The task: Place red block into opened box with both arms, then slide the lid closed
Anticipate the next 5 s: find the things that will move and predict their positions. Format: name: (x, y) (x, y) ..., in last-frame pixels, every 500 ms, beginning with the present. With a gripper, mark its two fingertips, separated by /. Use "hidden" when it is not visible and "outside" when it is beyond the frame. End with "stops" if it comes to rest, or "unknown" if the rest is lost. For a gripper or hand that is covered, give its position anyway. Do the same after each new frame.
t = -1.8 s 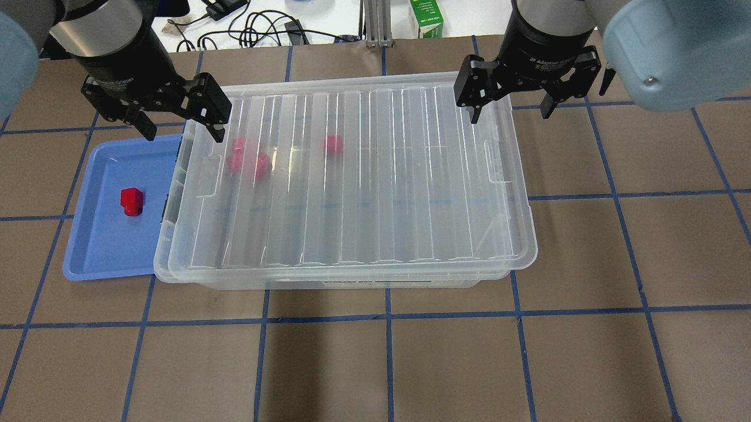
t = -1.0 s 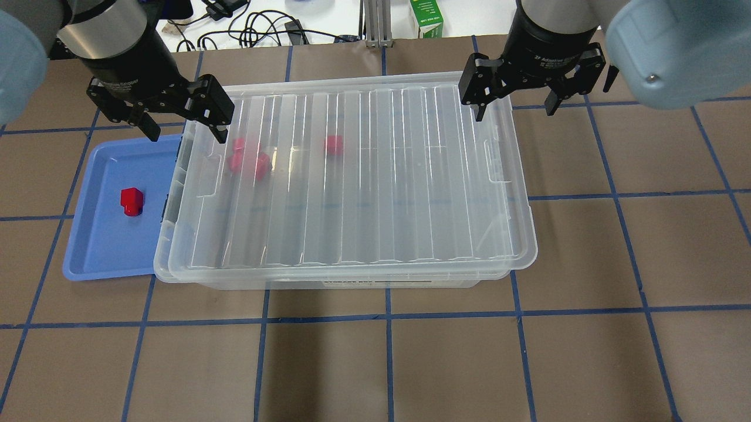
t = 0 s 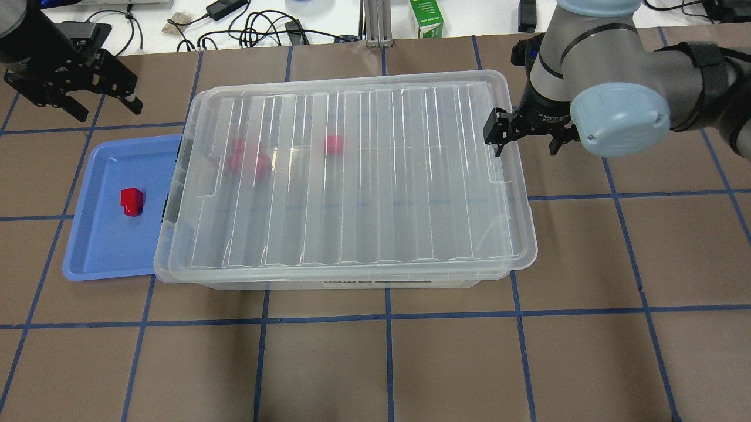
red block: (131, 202) (131, 202) (131, 202) (131, 202) (131, 202) (131, 202) (135, 187) (143, 155) (169, 136) (226, 160) (246, 192)
clear ribbed plastic lid: (351, 176) (360, 176) (396, 175) (434, 173) (458, 172) stops
robot's left gripper: (88, 115)/(140, 109) (90, 139)/(131, 130) (102, 171)/(138, 161) (118, 192)/(153, 183) (119, 198)/(154, 189) (117, 202)/(148, 196) (122, 195)/(136, 193) (107, 153)/(122, 151) (164, 127)/(181, 126) (226, 159)/(243, 158) (242, 190)/(258, 189)
robot's right gripper: (499, 151)/(549, 150) (517, 156)/(568, 150) (548, 157)/(600, 146) (598, 150)/(653, 139) (617, 150)/(674, 140) (609, 128)/(666, 119) (573, 108)/(633, 106) (527, 116)/(592, 121) (496, 126)/(561, 130) (499, 129)/(564, 132) (513, 140)/(579, 138)

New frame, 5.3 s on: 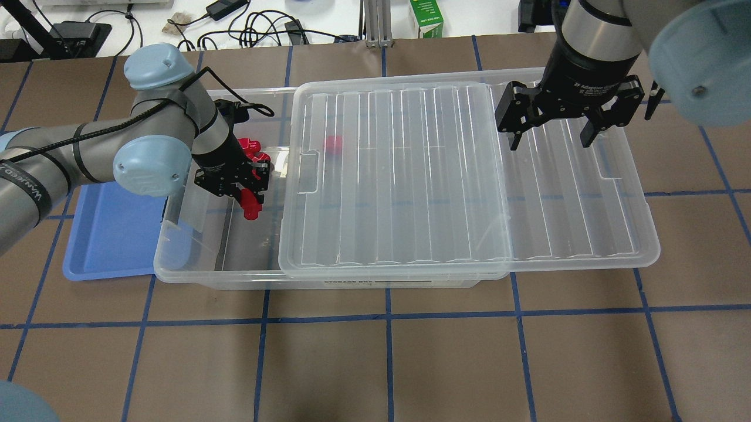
red block: (250, 204) (251, 214) (254, 219) stops
clear ribbed plastic lid: (460, 172) (460, 172) (460, 172) (460, 172) (460, 172) (457, 172) (410, 174) (364, 176) (344, 177) stops
robot's left gripper: (244, 201)/(260, 199) (246, 213)/(261, 211) (244, 213)/(264, 210) (212, 168)/(258, 162) (171, 131)/(230, 127) (159, 132)/(221, 131) stops
robot's right gripper: (515, 144)/(580, 142) (517, 143)/(581, 140) (570, 127)/(634, 125) (654, 126)/(715, 119) (666, 161)/(722, 150) (647, 177)/(700, 170) (584, 177)/(636, 175) (527, 171)/(578, 169) (518, 160)/(570, 156) (520, 122)/(582, 117) (497, 134)/(561, 128)

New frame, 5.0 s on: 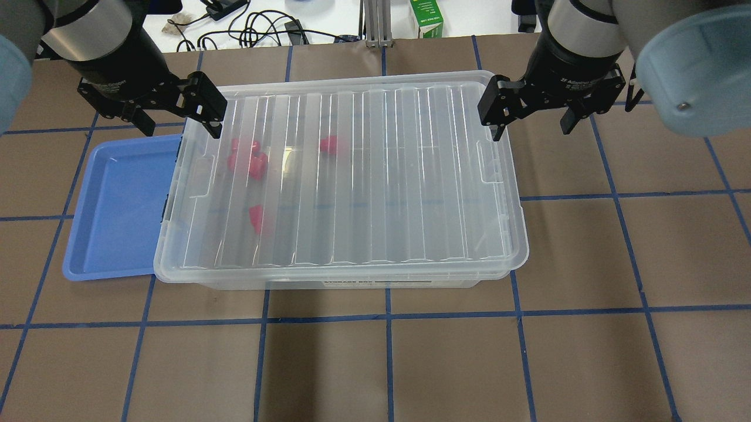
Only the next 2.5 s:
robot's right gripper: (497, 134)/(561, 128) (495, 121)/(560, 118) stops

